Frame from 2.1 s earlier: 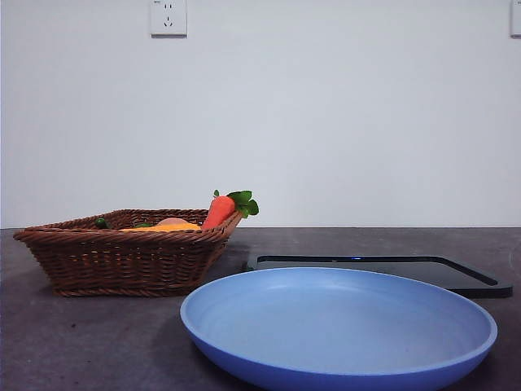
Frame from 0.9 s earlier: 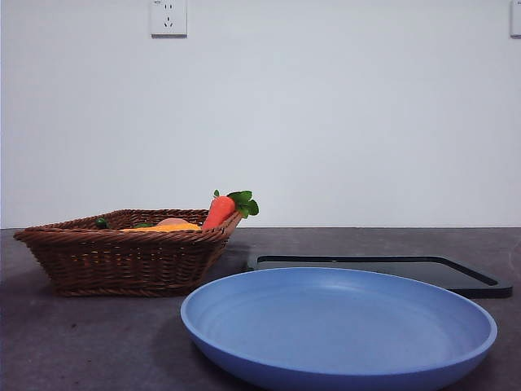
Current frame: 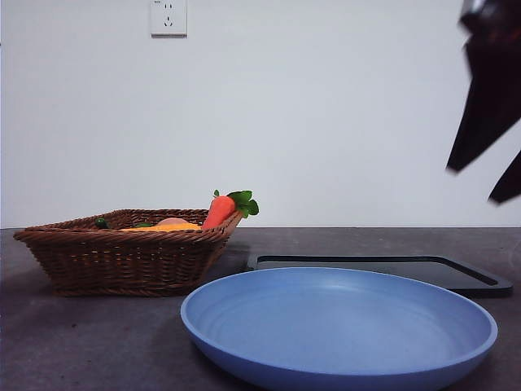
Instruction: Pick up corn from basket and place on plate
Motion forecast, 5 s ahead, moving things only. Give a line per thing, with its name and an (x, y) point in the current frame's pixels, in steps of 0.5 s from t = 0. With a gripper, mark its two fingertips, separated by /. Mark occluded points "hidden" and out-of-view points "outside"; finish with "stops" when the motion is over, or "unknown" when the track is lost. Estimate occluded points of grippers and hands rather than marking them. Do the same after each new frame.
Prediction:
blue plate: (339, 329) (339, 329) (346, 305) (372, 207) (402, 104) (409, 95) (408, 99) (401, 113) (333, 182) (317, 178) (326, 183)
orange corn cob: (160, 236) (160, 236) (160, 236) (160, 236) (160, 236) (160, 236) (163, 217) (172, 149) (235, 62) (269, 123) (299, 163)
left gripper: outside outside (46, 42)/(6, 99) (105, 93)/(69, 129) (180, 173)/(148, 182) (190, 233)/(163, 235) (192, 222)/(169, 221) (215, 148)/(178, 151) (281, 44)/(238, 67) (319, 118)/(278, 127) (322, 124)/(285, 136)
right gripper: (451, 170)/(493, 201) (415, 292)/(448, 305) (426, 279)/(435, 285) (456, 184)/(465, 192) (491, 90)/(499, 99) (500, 82)/(508, 91) (497, 86)/(505, 95) (487, 99)/(495, 108) (413, 180)/(420, 186) (397, 180)/(404, 185) (406, 182)/(412, 188)

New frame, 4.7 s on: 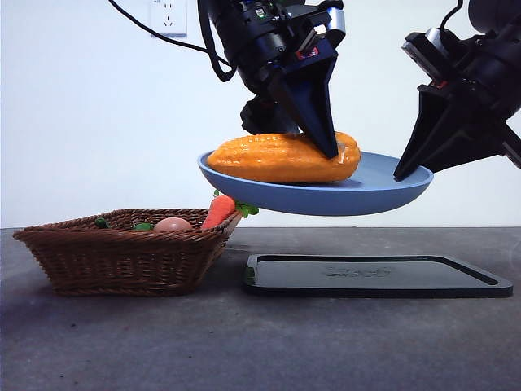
blue plate: (316, 180) (335, 186) (350, 204) (353, 240) (353, 258) stops
orange corn cob: (284, 158) (312, 167) (334, 189) (333, 227) (323, 243) (326, 244) stops
left gripper: (334, 156)/(294, 160) (312, 96)/(277, 116) (291, 60)/(260, 90) (280, 63)/(247, 93) (273, 64)/(241, 94) (255, 70)/(229, 93) (244, 77)/(240, 77) (256, 45)/(252, 46) outside outside outside
right gripper: (396, 179)/(403, 185) (414, 184)/(420, 190) (423, 203)/(430, 208) (419, 240)/(428, 247) (425, 213)/(445, 225) (447, 110)/(472, 126) (462, 54)/(468, 59) (442, 44)/(448, 48) (417, 20)/(422, 25) (410, 3)/(414, 5) (410, 0)/(414, 1)

